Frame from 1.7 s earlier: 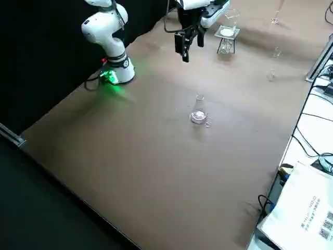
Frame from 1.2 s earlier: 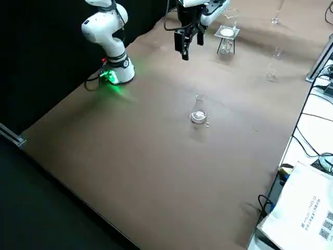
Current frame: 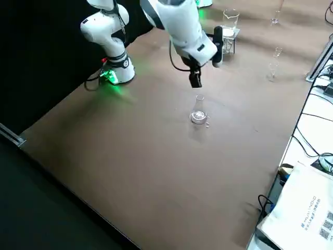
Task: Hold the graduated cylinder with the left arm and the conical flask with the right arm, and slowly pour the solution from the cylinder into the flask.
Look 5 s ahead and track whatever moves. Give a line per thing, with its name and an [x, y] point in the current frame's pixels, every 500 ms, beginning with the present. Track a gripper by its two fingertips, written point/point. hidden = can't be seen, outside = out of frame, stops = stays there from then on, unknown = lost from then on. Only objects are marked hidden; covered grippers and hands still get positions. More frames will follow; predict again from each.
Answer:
robot's left gripper: outside outside outside outside outside outside outside/[289, 1] [276, 0]/[287, 3] [278, 1]/[285, 2] [279, 1]/[284, 2] outside
robot's right gripper: [198, 85]/[199, 65] [206, 90]/[200, 71] [203, 96]/[192, 79] [204, 98]/[191, 83] [207, 100]/[194, 86] [210, 104]/[195, 93] [202, 108]/[187, 100] [199, 111]/[184, 103] [202, 109]/[187, 101] [204, 108]/[189, 100] [208, 104]/[192, 97]

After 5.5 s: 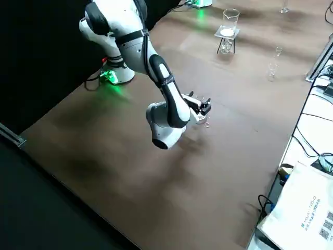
clear glass conical flask: [199, 111] [199, 111] [199, 111] [199, 111] [199, 111] [199, 111] [199, 111] [199, 112] [201, 108] [206, 103] [210, 97]
clear graduated cylinder: [287, 2] [278, 1] [269, 1] [260, 1] [256, 0] [251, 0] [246, 0] [246, 0] [245, 1] stops
robot's left gripper: outside outside outside outside outside outside [246, 1]/[251, 2] [245, 2]/[250, 2] [246, 4]/[251, 4] [245, 3]/[249, 3] [243, 2]/[248, 2]
robot's right gripper: [209, 99]/[193, 93] [208, 100]/[193, 94] [207, 100]/[193, 94] [204, 101]/[193, 96] [205, 102]/[193, 96] [205, 100]/[194, 96] [204, 99]/[196, 96] [203, 99]/[197, 97] [206, 100]/[200, 97] [213, 92]/[206, 89] [218, 83]/[210, 80]

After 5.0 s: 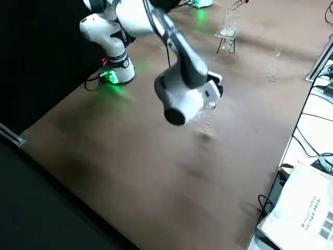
clear glass conical flask: [210, 97] [212, 86] [214, 75] [219, 66] [224, 57] [225, 49] [227, 41] [225, 30] [223, 19] [221, 11] [222, 9]
clear graduated cylinder: [243, 2] [242, 1] [242, 1] hidden hidden hidden hidden hidden [276, 1] [275, 4] [274, 5]
robot's left gripper: [243, 2]/[248, 2] outside/[249, 0] outside outside outside outside outside outside outside outside outside/[278, 1]
robot's right gripper: [218, 83]/[210, 80] [219, 72]/[212, 69] [227, 60]/[219, 57] [231, 54]/[223, 51] [236, 44]/[228, 40] [237, 37]/[230, 33] [239, 30]/[233, 25] [236, 19]/[230, 15] [234, 10]/[228, 6] outside [234, 1]/outside

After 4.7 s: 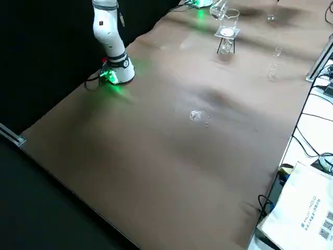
clear glass conical flask: [221, 8] [222, 10] [224, 13] [225, 15] [225, 17] [225, 19] [226, 19] [226, 18] [226, 17] [227, 15] [229, 14]
robot's left gripper: outside outside/[278, 1] [273, 0]/[278, 1] [273, 2]/[278, 3] outside/[282, 3] outside outside outside outside outside outside
robot's right gripper: outside [234, 2]/outside [235, 5]/[229, 2] [234, 6]/[228, 4] [233, 10]/[227, 8] [234, 12]/[228, 11] [234, 11]/[228, 11] [233, 11]/[227, 11] [233, 9]/[227, 9] [235, 10]/[228, 11] [236, 9]/[230, 11]

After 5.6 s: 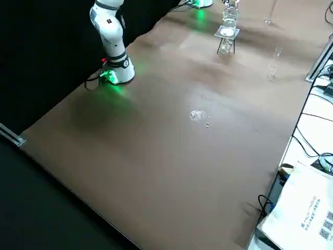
clear glass conical flask: [231, 12] [231, 11] [231, 11] [231, 11] [231, 11] [230, 13] [230, 15] [227, 25] [219, 50] [210, 74] [203, 93]
robot's right gripper: [236, 8]/[229, 10] [236, 8]/[229, 10] [235, 8]/[228, 10] [234, 9]/[228, 11] [235, 9]/[228, 11] [236, 12]/[229, 13] [237, 11]/[230, 12] [241, 5]/[234, 5] [251, 17]/[243, 15] [235, 57]/[227, 54] [208, 82]/[201, 79]

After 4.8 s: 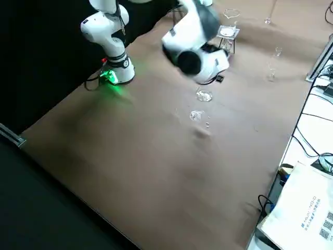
clear glass conical flask: [206, 89] [199, 98] [193, 108] stops
robot's right gripper: [218, 75]/[210, 72] [199, 94]/[192, 92] [197, 99]/[190, 96] [201, 100]/[190, 95] [207, 97]/[191, 87] [214, 86]/[203, 68] [217, 72]/[213, 52] [218, 52]/[219, 33] [211, 33]/[218, 16] [211, 34]/[218, 20] [204, 27]/[212, 14]

